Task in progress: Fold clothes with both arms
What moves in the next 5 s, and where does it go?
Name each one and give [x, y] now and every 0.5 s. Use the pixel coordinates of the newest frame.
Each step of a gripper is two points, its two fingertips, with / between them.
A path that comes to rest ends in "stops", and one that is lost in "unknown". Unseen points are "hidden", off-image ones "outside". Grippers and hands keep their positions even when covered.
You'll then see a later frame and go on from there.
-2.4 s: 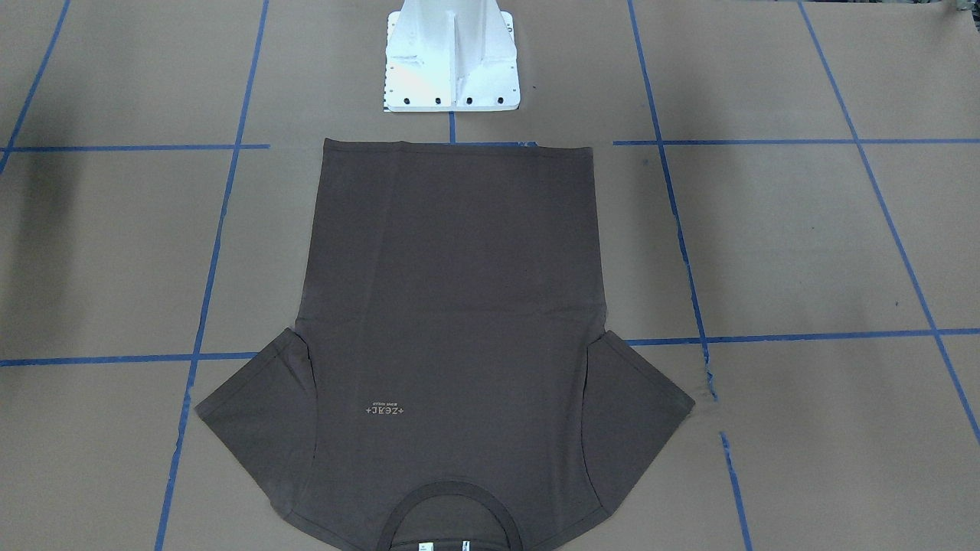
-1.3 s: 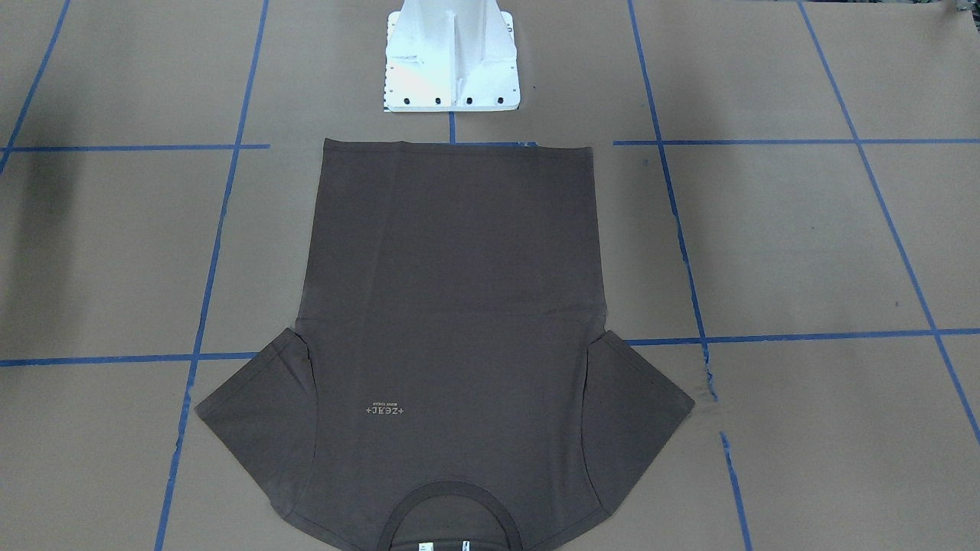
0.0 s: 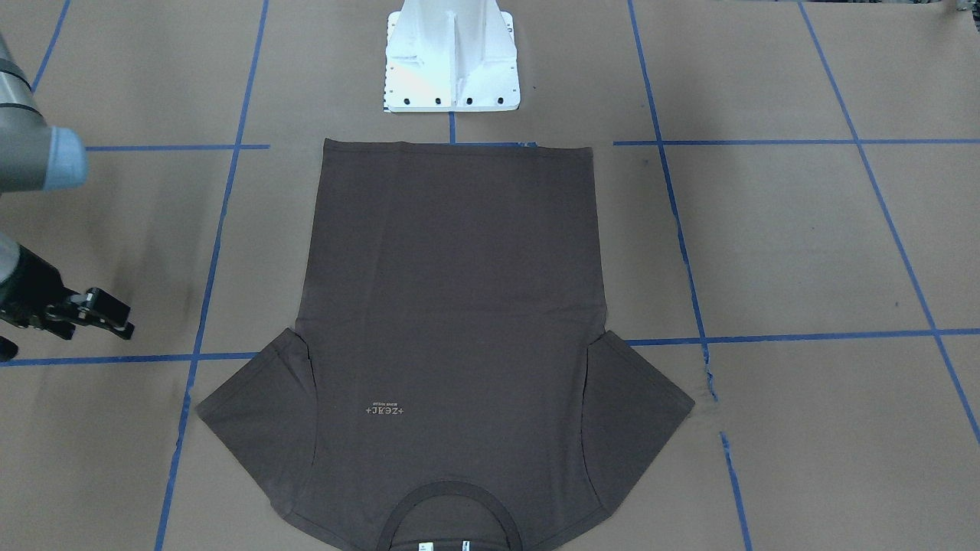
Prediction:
robot's left gripper: outside outside outside outside outside outside outside outside outside outside outside/[926, 201]
robot's right gripper: [127, 331]/[71, 333] [211, 390]/[160, 382] [230, 403]/[187, 396] [228, 411]/[190, 404] [222, 413]/[195, 408] [212, 413]/[210, 412] [260, 406]/[259, 406] [315, 422]/[314, 422] [338, 436]/[335, 435] [368, 420]/[322, 413] [344, 382]/[288, 377]

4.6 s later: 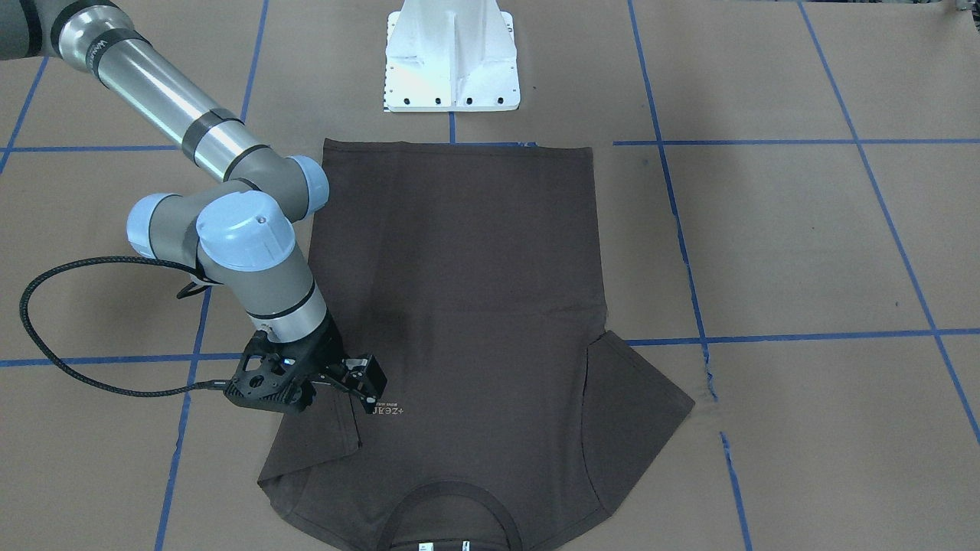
robot's left gripper: outside [961, 235]/[905, 221] [849, 320]/[794, 318] [767, 378]/[715, 381] [727, 400]/[679, 403] [711, 400]/[670, 402] [704, 399]/[668, 401] [701, 400]/[669, 402] [697, 402]/[669, 403] [698, 407]/[670, 409] [695, 413]/[673, 414]
robot's right gripper: [370, 410]/[316, 403] [338, 380]/[282, 375] [293, 361]/[238, 357] [273, 336]/[220, 334] stops

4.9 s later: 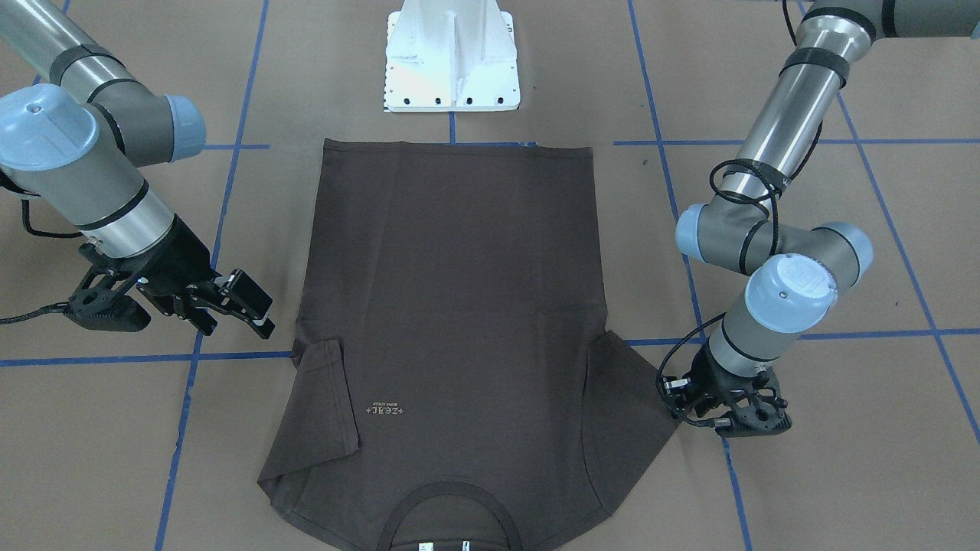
robot's left gripper: [697, 412]/[672, 414] [682, 414]/[681, 414] [632, 418]/[631, 418] [589, 426]/[588, 426] [568, 428]/[567, 428] [575, 407]/[548, 411] [575, 354]/[539, 358] [594, 302]/[560, 303] [594, 294]/[560, 296] stops
robot's right gripper: [269, 334]/[216, 332] [270, 334]/[217, 332] [272, 329]/[218, 328] [268, 317]/[214, 317] [266, 316]/[213, 316] [286, 316]/[234, 311] [367, 243]/[320, 233] [385, 167]/[350, 153] [342, 159]/[317, 144] [335, 155]/[313, 142] [335, 151]/[321, 143]

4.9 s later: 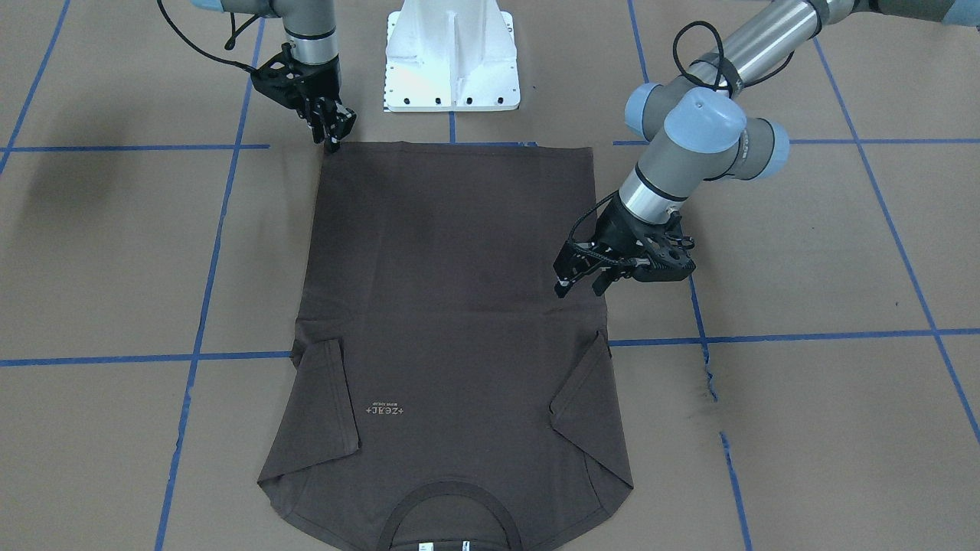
robot's left gripper: [594, 294]/[559, 295] [595, 294]/[560, 295] [598, 276]/[564, 278] [604, 184]/[575, 187] [588, 146]/[561, 152] [595, 148]/[569, 155] [597, 149]/[572, 156] [597, 151]/[579, 157] [590, 154]/[587, 155] [587, 152]/[587, 152] [590, 136]/[590, 136]
robot's right gripper: [335, 152]/[320, 144] [333, 149]/[326, 144] [333, 142]/[333, 141] [335, 133]/[334, 133] [333, 132]/[333, 132] stops

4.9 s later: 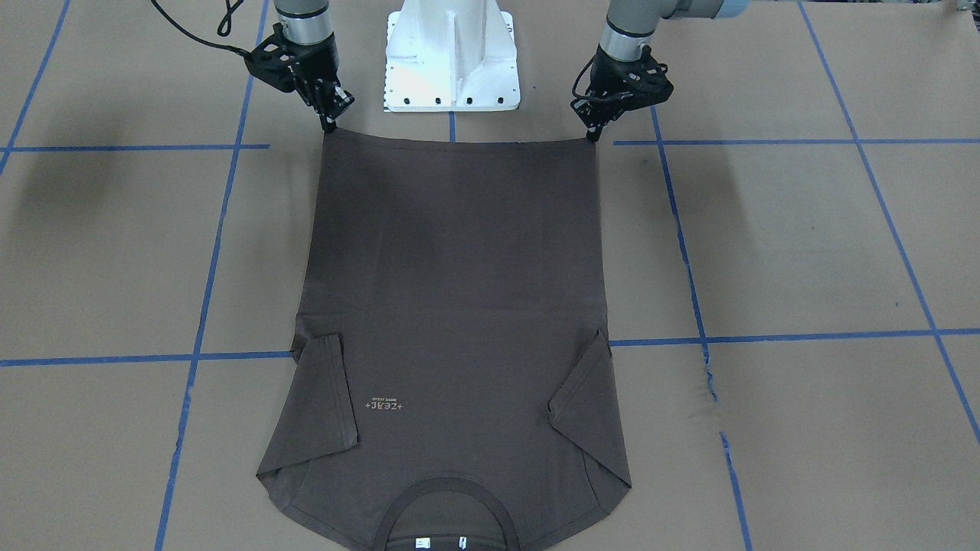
dark brown T-shirt: [452, 346] [460, 310] [467, 290] [471, 313] [475, 336] [476, 349] [476, 357] stops
robot's left gripper: [590, 142]/[589, 143] [573, 96]/[573, 96] [563, 61]/[562, 61] [580, 106]/[580, 106] [608, 202]/[607, 202] [638, 314]/[638, 315] [647, 358]/[646, 358] [645, 362]/[645, 362] [644, 363]/[643, 363] [645, 360]/[635, 364] [629, 335]/[607, 341]
robot's right gripper: [331, 132]/[330, 131] [315, 114]/[315, 114] [306, 96]/[306, 95] [319, 143]/[318, 142] [316, 249]/[315, 249] [318, 357]/[317, 357] [318, 406]/[317, 406] [311, 422]/[310, 422] [313, 426]/[311, 425] [331, 424]/[309, 416] [344, 350]/[288, 337]

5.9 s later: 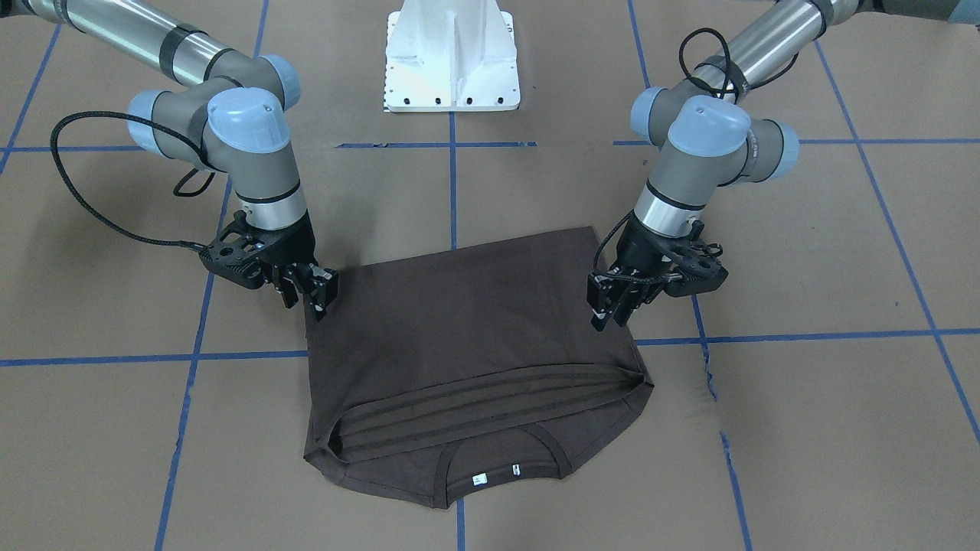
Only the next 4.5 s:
dark brown T-shirt: [476, 364] [476, 364] [476, 364] [476, 364] [468, 353] [436, 311] [412, 273] [394, 238] [381, 211] [381, 211]
robot's left gripper: [617, 325]/[596, 329] [618, 324]/[597, 328] [617, 324]/[596, 328] [617, 322]/[595, 326] [618, 321]/[596, 324] [617, 316]/[595, 319] [611, 309]/[589, 311] [584, 257]/[564, 260] [571, 211]/[551, 217] [563, 195]/[540, 204]
robot's right gripper: [321, 319]/[292, 307] [322, 302]/[298, 290] [316, 291]/[293, 279] [313, 286]/[301, 280] [315, 281]/[314, 280] [305, 216]/[304, 216] [315, 101]/[314, 101] [313, 55]/[303, 50] [317, 88]/[278, 67] [309, 118]/[266, 96]

